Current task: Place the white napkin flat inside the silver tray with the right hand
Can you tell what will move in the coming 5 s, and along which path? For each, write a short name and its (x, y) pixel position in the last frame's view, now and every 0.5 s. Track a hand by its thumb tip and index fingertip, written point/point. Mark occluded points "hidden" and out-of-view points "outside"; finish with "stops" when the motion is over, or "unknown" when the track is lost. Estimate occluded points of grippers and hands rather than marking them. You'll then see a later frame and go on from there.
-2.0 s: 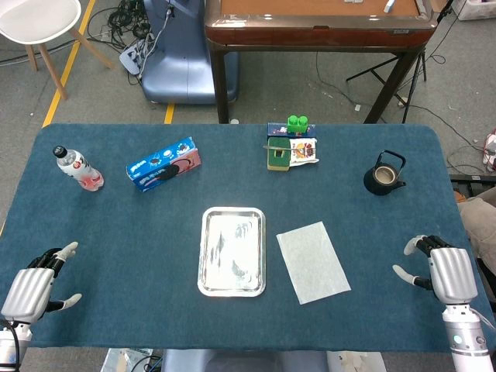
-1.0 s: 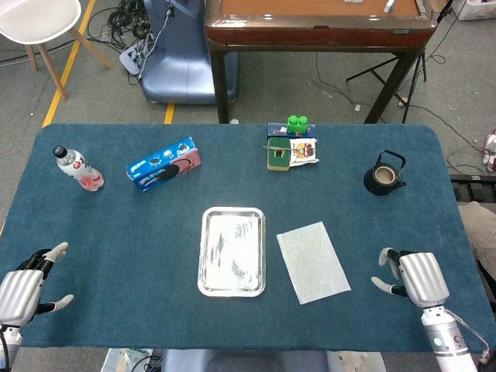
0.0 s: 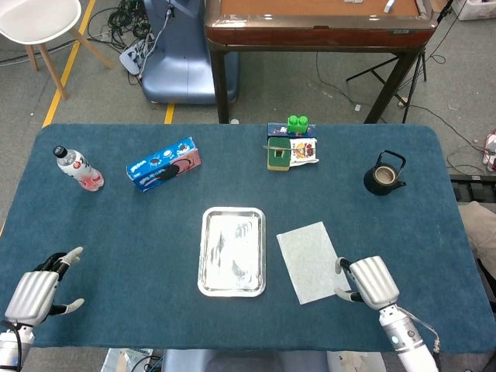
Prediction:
white napkin: (312, 262) (312, 262) (312, 262) (312, 262) (312, 262) (312, 261) (312, 257) (311, 252) (311, 249) (308, 243) (299, 235)
left hand: (84, 300)/(82, 248) (82, 299)/(80, 247) (81, 299)/(78, 247) (79, 298)/(76, 246) (77, 298)/(74, 246) stops
right hand: (335, 290)/(338, 272) (326, 297)/(327, 281) (320, 303)/(321, 286) (315, 304)/(316, 288) (313, 303)/(314, 288) (311, 301)/(312, 285) (310, 297)/(311, 283) (309, 287)/(311, 282) (310, 281)/(312, 279) (308, 267)/(310, 264) (294, 254)/(295, 252)

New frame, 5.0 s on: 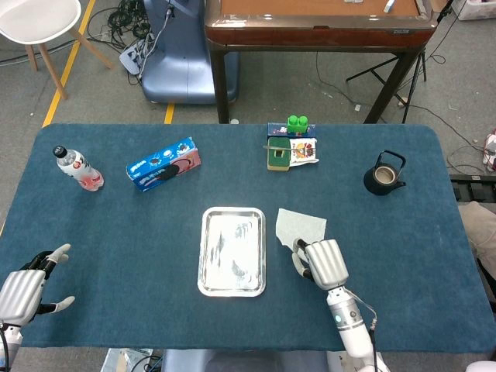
white napkin: (299, 235) (272, 230) (243, 231) (226, 240) (226, 236) (226, 236) (226, 244) stops
right hand: (294, 254)/(295, 252) (265, 248)/(267, 244) (241, 250)/(243, 245) (229, 256)/(231, 251) (225, 248)/(226, 244) (225, 246)/(226, 243) (220, 267)/(219, 240) (225, 266)/(220, 239) (238, 251)/(232, 241) stops

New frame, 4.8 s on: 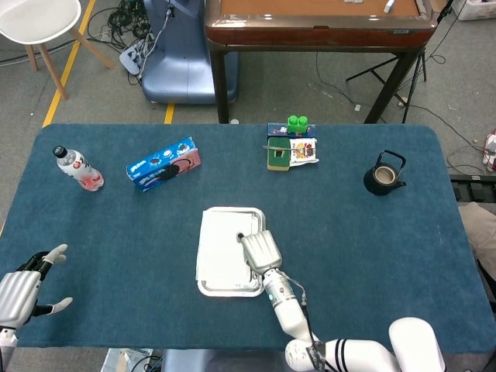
left hand: (72, 298)/(67, 246) (72, 299)/(67, 246) (72, 300)/(66, 246) (70, 299)/(64, 245) (70, 298)/(64, 245) (71, 299)/(65, 245) (72, 300)/(67, 247) (74, 301)/(69, 247) (74, 301)/(70, 248) (76, 302)/(72, 249) (82, 305)/(80, 252)
right hand: (244, 252)/(238, 241) (238, 252)/(232, 242) (235, 253)/(230, 245) (236, 255)/(231, 248) (238, 257)/(234, 249) (241, 258)/(236, 250) (243, 259)/(237, 252) (245, 257)/(239, 249) (250, 255)/(244, 246) (271, 261)/(267, 243) (325, 269)/(320, 241)

